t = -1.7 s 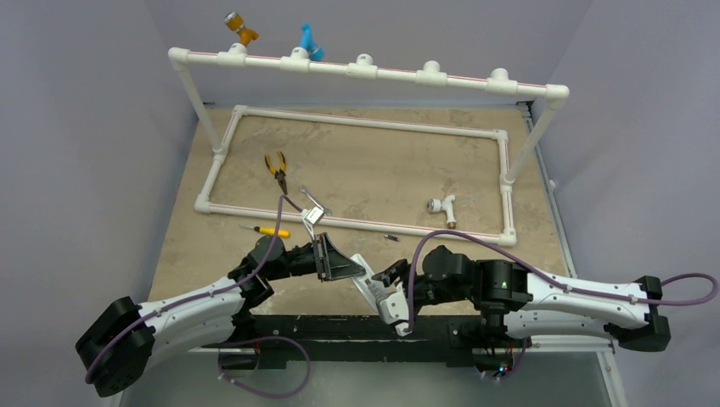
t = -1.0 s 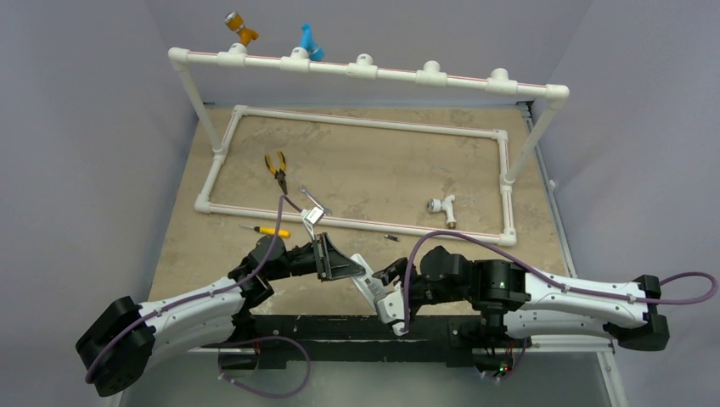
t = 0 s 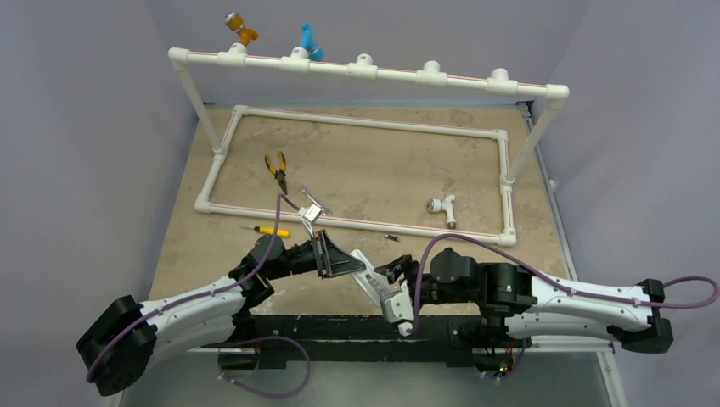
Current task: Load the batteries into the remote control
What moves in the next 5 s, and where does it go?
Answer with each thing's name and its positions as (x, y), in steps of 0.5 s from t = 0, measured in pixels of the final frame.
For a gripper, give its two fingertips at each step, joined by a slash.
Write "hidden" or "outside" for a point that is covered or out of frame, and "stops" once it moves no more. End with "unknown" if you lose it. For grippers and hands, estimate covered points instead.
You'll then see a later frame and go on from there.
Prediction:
white remote control: (369, 278) (370, 278) (371, 281) (371, 282) (372, 282) (360, 265) (343, 244) stops
white battery cover: (376, 288) (377, 289) (378, 292) (367, 319) (366, 382) (366, 389) stops
robot's left gripper: (364, 266)/(365, 265) (364, 265)/(366, 264) (365, 268)/(366, 267) (365, 269)/(366, 268) (365, 270)/(366, 269) (350, 251)/(352, 250) (334, 233)/(336, 232) stops
robot's right gripper: (380, 294)/(374, 270) (382, 293)/(376, 268) (382, 299)/(375, 270) (385, 307)/(377, 276) (385, 303)/(380, 271) (388, 309)/(386, 284) (372, 367)/(372, 341) (367, 371)/(373, 351) (367, 376)/(374, 357) (366, 382)/(372, 364) (367, 379)/(371, 368)

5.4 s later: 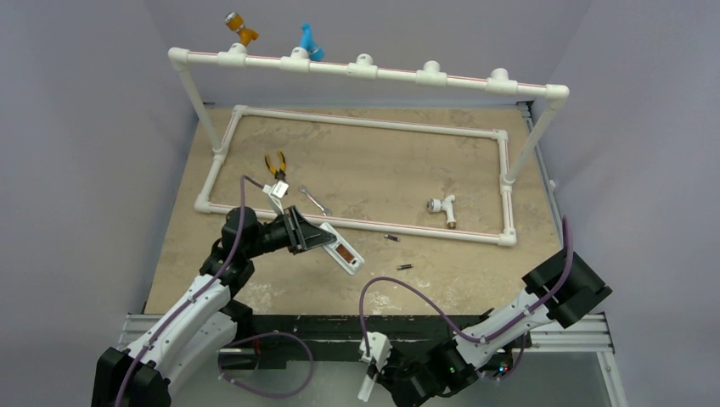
robot's right gripper: (369, 376)/(372, 370) (379, 346)/(380, 344) (380, 348)/(388, 335) (367, 373)/(374, 356) (367, 388)/(370, 370) (362, 388)/(365, 376) (370, 385)/(374, 367) (369, 385)/(373, 368) (367, 384)/(370, 371) (367, 381)/(368, 373) (367, 363)/(369, 357)

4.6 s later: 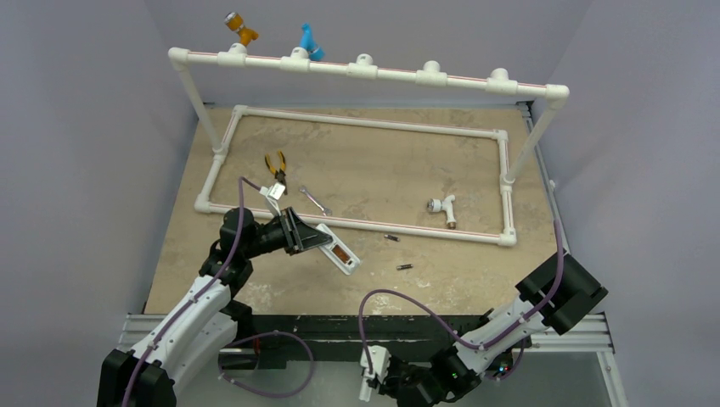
white battery cover: (366, 387) (366, 386) (366, 386) (366, 386) (366, 387) (366, 387) (361, 324) (388, 260) stops
robot's right gripper: (367, 380)/(368, 373) (369, 352)/(371, 347) (370, 374)/(372, 360) (368, 376)/(370, 364) (366, 378)/(367, 370) (366, 376)/(366, 373) (366, 316)/(367, 314) (399, 250)/(401, 249) (395, 246)/(408, 243) (406, 245)/(421, 237) (402, 264)/(410, 248)

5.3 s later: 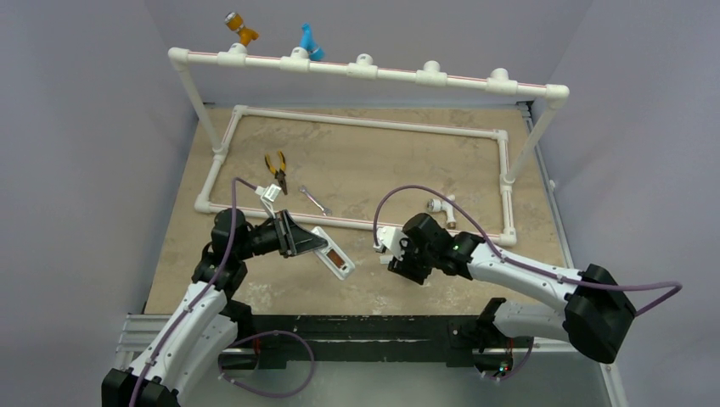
white remote control: (332, 253) (332, 252) (331, 251) (326, 249) (322, 248) (315, 237) (313, 235) (316, 242) (318, 241) (325, 240) (337, 251)
small black battery: hidden hidden hidden hidden (401, 270) (400, 268) (401, 266) (403, 264) (406, 262) (399, 259) (379, 262)
robot's left gripper: (324, 241)/(326, 241) (324, 241)/(326, 241) (324, 241)/(326, 240) (324, 240)/(326, 240) (314, 237)/(316, 239) (295, 236)/(299, 238) (308, 223)/(311, 229) (310, 233)/(312, 241) (310, 229)/(311, 236) (311, 229)/(310, 232) (335, 252)/(338, 251)
robot's right gripper: (405, 274)/(410, 258) (403, 275)/(406, 263) (400, 269)/(401, 266) (397, 252)/(398, 249) (397, 270)/(397, 266) (396, 273)/(396, 269) (397, 266)/(397, 262) (400, 264)/(400, 260) (402, 261)/(403, 257) (400, 261)/(401, 257) (378, 252)/(379, 249)

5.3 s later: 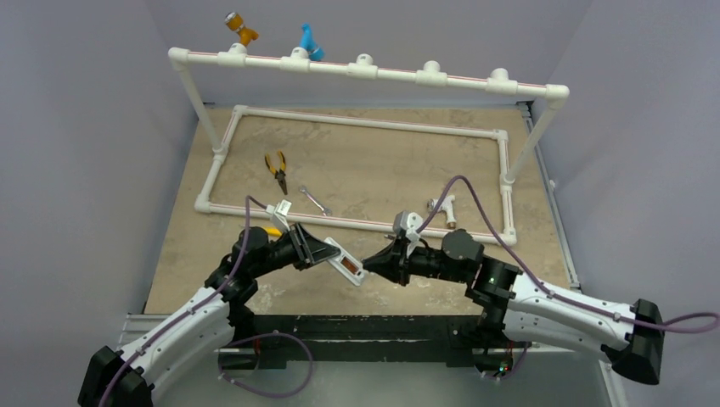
white remote control: (344, 261) (345, 262) (345, 261) (345, 261) (345, 261) (345, 261) (346, 261) (348, 265) (350, 277) (351, 283) (351, 285)
small black battery: (366, 264) (351, 267) (349, 263) (349, 263) (350, 264) (350, 264) (352, 264) (353, 270) (354, 284) (355, 290) (356, 292)
robot's left gripper: (336, 251)/(339, 249) (337, 251)/(339, 249) (337, 251)/(340, 249) (338, 251)/(340, 249) (338, 251)/(341, 249) (338, 251)/(341, 249) (339, 251)/(342, 249) (341, 254)/(343, 252) (342, 268)/(344, 266) stops
robot's right gripper: (364, 264)/(365, 261) (350, 262)/(352, 260) (348, 261)/(350, 258) (349, 261)/(351, 258) (351, 263)/(353, 259) (353, 264)/(357, 257) (353, 269)/(361, 253) (360, 271)/(365, 251) (368, 278)/(368, 258) (353, 284)/(350, 268) (352, 286)/(350, 275)

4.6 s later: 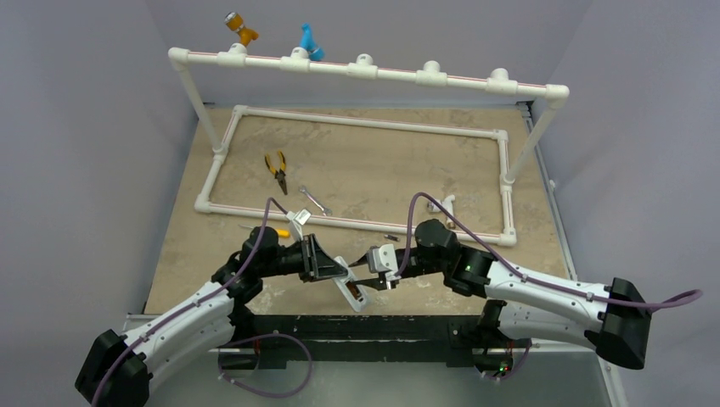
white remote control: (351, 283) (351, 285) (351, 286) (353, 286) (354, 287) (354, 288) (354, 288) (354, 288) (354, 285) (353, 279) (347, 266)
small black battery: (356, 291) (356, 292) (356, 292) (357, 292) (357, 293) (358, 293) (359, 294) (359, 293) (359, 289) (357, 284) (353, 272)
robot's left gripper: (344, 272)/(346, 270) (345, 272)/(347, 271) (345, 272)/(348, 271) (347, 273)/(349, 272) (347, 273)/(350, 272) (348, 274)/(350, 273) (348, 275)/(350, 274) (348, 274)/(350, 273) (347, 272)/(350, 271) (347, 268)/(349, 268) (340, 254)/(343, 256)
robot's right gripper: (351, 282)/(349, 267) (352, 287)/(350, 275) (352, 292)/(348, 277) (353, 292)/(350, 280) (353, 291)/(351, 282) (354, 290)/(352, 283) (354, 290)/(353, 284) (354, 288)/(353, 285) (358, 289)/(358, 286) (370, 281)/(370, 273) (366, 284)/(372, 265)

